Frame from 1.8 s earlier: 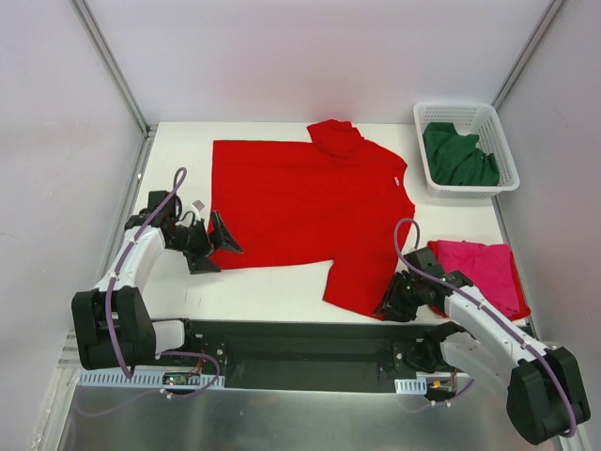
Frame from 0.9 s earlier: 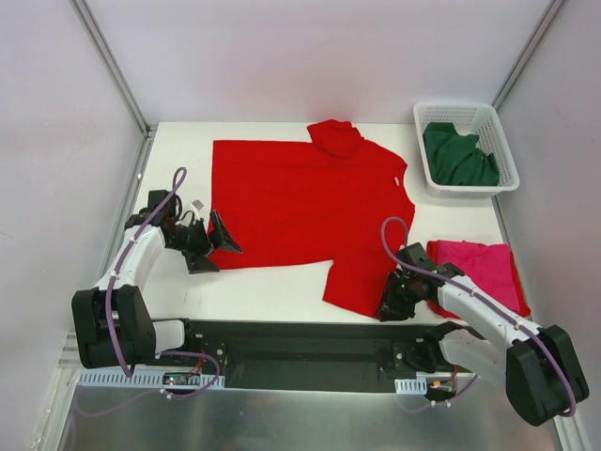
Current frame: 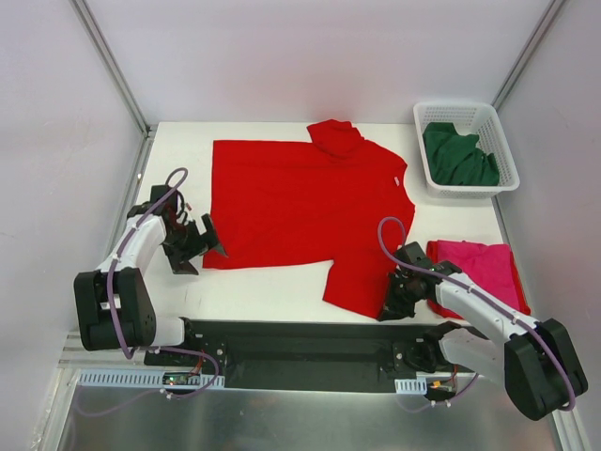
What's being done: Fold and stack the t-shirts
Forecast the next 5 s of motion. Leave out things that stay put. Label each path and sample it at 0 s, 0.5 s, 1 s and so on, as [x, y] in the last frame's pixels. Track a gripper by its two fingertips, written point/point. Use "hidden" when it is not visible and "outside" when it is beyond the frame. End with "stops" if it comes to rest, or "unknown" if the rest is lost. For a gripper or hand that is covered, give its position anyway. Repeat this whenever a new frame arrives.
robot's left gripper: [197, 271]/[225, 255] [194, 271]/[222, 255] [205, 262]/[225, 249] [209, 267]/[223, 258] [203, 270]/[215, 263] [206, 267]/[208, 266] [207, 265]/[207, 265] [204, 258]/[205, 258] [201, 256]/[202, 256] [198, 254]/[199, 254] [196, 254]/[197, 253]
robot's right gripper: [378, 318]/[378, 318] [378, 318]/[378, 318] [379, 318]/[379, 318] [379, 318]/[379, 318] [379, 317]/[379, 317] [379, 317]/[379, 317] [379, 317]/[379, 317] [382, 308]/[382, 308] [387, 291]/[387, 291] [389, 279]/[389, 279] [394, 291]/[394, 291]

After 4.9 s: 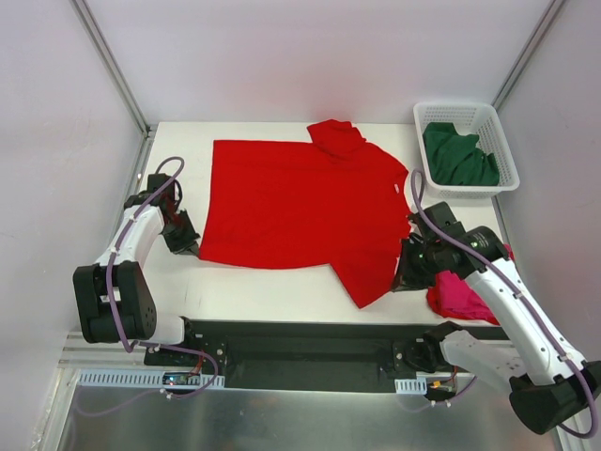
red t-shirt: [314, 210] [316, 216] [315, 214] [313, 208] [313, 203] [313, 198] [312, 195] stops
robot's left gripper: [197, 253]/[198, 253] [196, 255]/[196, 255] [194, 247]/[195, 246] [194, 242]/[194, 242] [194, 245]/[194, 245] [193, 239]/[194, 239] [192, 226]/[193, 225] [193, 217]/[194, 217] [195, 214]/[195, 213] [195, 209]/[196, 208] [197, 204]/[198, 203]
robot's right gripper: [392, 288]/[392, 288] [400, 301]/[400, 301] [401, 291]/[401, 291] [397, 263]/[397, 263] [402, 239]/[402, 239] [405, 225]/[405, 225] [402, 213]/[402, 213] [398, 204]/[398, 204] [397, 190]/[397, 190] stops

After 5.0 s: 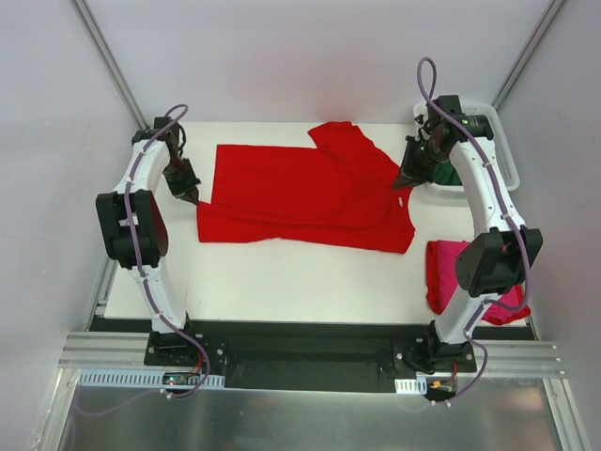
robot's left gripper: [198, 203]/[198, 203] [199, 203]/[199, 202] [204, 199]/[205, 198] [206, 194]/[206, 194] [209, 191]/[210, 191] [209, 190]/[210, 190] [210, 192]/[211, 192] [195, 201]/[223, 190] [202, 227]/[230, 214] [212, 224]/[237, 210] [209, 225]/[234, 209]
robot's right gripper: [395, 187]/[395, 187] [396, 182]/[396, 182] [398, 181]/[398, 181] [397, 183]/[397, 183] [397, 185]/[397, 185] [400, 180]/[400, 180] [397, 183]/[397, 183] [382, 185]/[409, 199] [384, 225]/[412, 237] [382, 224]/[410, 233] [383, 233]/[408, 241]

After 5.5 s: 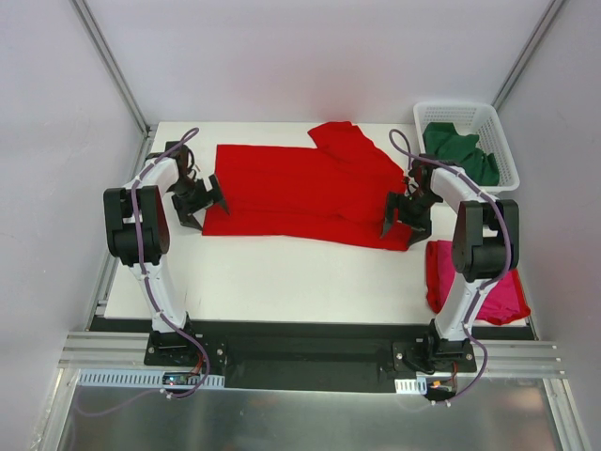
red t-shirt: [313, 189] [313, 189] [313, 189] [313, 189] [313, 191] [313, 191] [313, 194] [312, 206] [312, 221] [313, 224] [313, 226]
robot's left gripper: [203, 228]/[229, 213] [202, 229]/[228, 215] [212, 226]/[220, 222] [216, 230]/[217, 229] [215, 230]/[216, 230] [215, 230]/[216, 230] [213, 235]/[214, 234] [209, 253]/[209, 252] [206, 267]/[207, 266] [206, 269]/[207, 269] [184, 245]/[215, 230]
robot's right gripper: [382, 236]/[407, 244] [383, 236]/[407, 243] [391, 238]/[399, 241] [395, 240]/[395, 240] [394, 241]/[410, 245] [397, 243]/[406, 245] [400, 248]/[400, 248] [402, 261]/[402, 261] [403, 279]/[403, 279] [404, 285]/[405, 285] [391, 260]/[423, 263]

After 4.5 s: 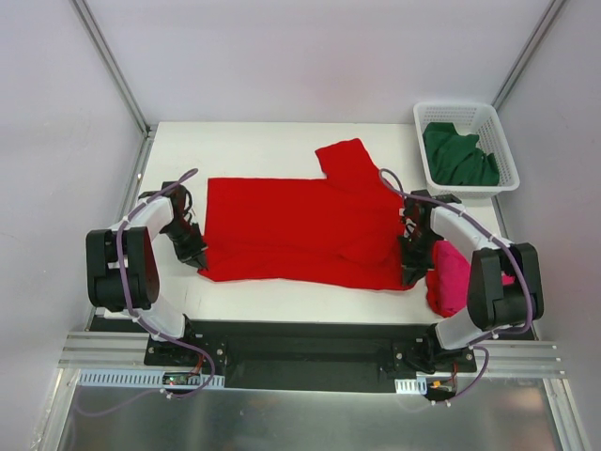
robot's left gripper: [205, 270]/[207, 269] [185, 242]/[215, 227] [197, 238]/[227, 223] [198, 241]/[227, 226] [198, 246]/[228, 232] [200, 247]/[229, 232] [207, 237]/[237, 225] [211, 251]/[240, 246] [200, 249]/[224, 248] [216, 193]/[246, 185] [249, 218]/[280, 217]
robot's right gripper: [403, 285]/[406, 285] [391, 258]/[421, 261] [371, 258]/[389, 259] [366, 253]/[373, 254] [363, 226]/[363, 226] [352, 228]/[382, 227] [359, 243]/[389, 242] [362, 250]/[392, 249] [363, 251]/[393, 250] [361, 211]/[391, 210] [349, 241]/[378, 236]

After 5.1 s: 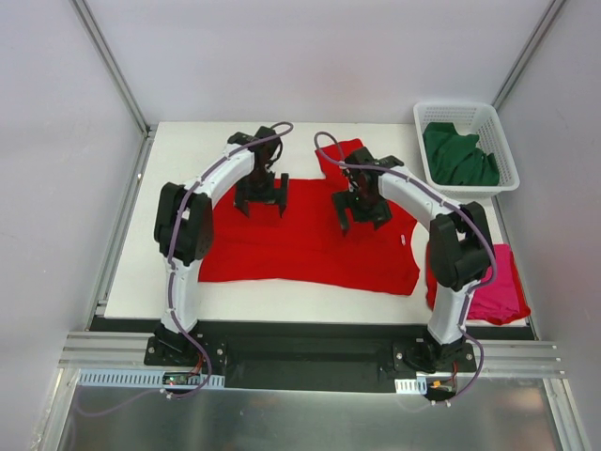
red t-shirt: [311, 227] [311, 227] [311, 228] [309, 235] [307, 245] stops
robot's left gripper: [248, 216]/[279, 217] [231, 228]/[262, 231] [226, 239]/[257, 242] [226, 244]/[257, 245] [219, 258]/[251, 259] [215, 237]/[249, 238] [208, 248]/[243, 249] [210, 253]/[244, 252] [211, 256]/[245, 255] stops
robot's right gripper: [346, 235]/[374, 229] [350, 244]/[379, 238] [353, 256]/[381, 251] [350, 261]/[379, 254] [345, 277]/[374, 269] [345, 255]/[376, 248] [365, 247]/[397, 243] [367, 234]/[383, 234] [371, 235]/[385, 235] [376, 235]/[382, 235] [380, 228]/[380, 228]

